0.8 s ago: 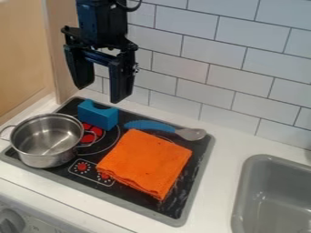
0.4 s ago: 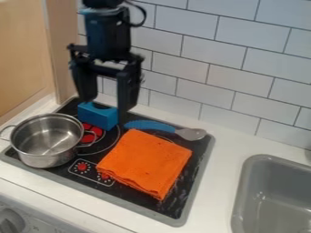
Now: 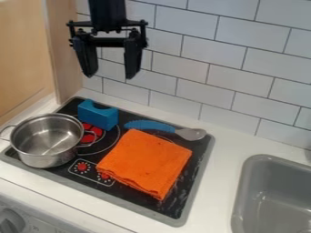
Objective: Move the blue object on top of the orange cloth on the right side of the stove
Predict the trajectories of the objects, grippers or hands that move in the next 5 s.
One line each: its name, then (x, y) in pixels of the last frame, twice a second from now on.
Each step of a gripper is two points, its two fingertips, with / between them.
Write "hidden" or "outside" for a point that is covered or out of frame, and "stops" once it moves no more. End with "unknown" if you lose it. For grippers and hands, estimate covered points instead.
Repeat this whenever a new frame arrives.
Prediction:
blue arch block: (98, 115) (98, 115) (98, 115) (98, 115) (99, 115) (104, 114) (110, 112) (105, 103) (106, 66) (140, 72) (163, 114)
black robot gripper: (89, 77)/(129, 79) (81, 82)/(119, 76) (76, 94)/(111, 86) (75, 107)/(105, 98) (86, 117)/(113, 108) (99, 125)/(119, 117) (102, 125)/(118, 118) (96, 115)/(112, 110) (96, 81)/(114, 75) (128, 87)/(147, 82) (150, 127)/(171, 123)

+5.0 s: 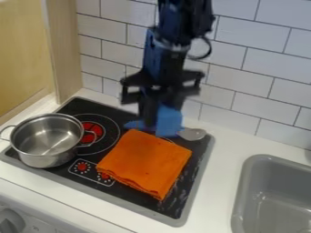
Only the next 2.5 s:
blue arch block: (163, 114) (155, 148) (152, 158) (149, 168) stops
black robot gripper: (150, 127)/(171, 123) (140, 161)/(164, 157) (133, 168)/(165, 165) (127, 175)/(166, 173) (123, 150)/(168, 146) (121, 125)/(170, 118)

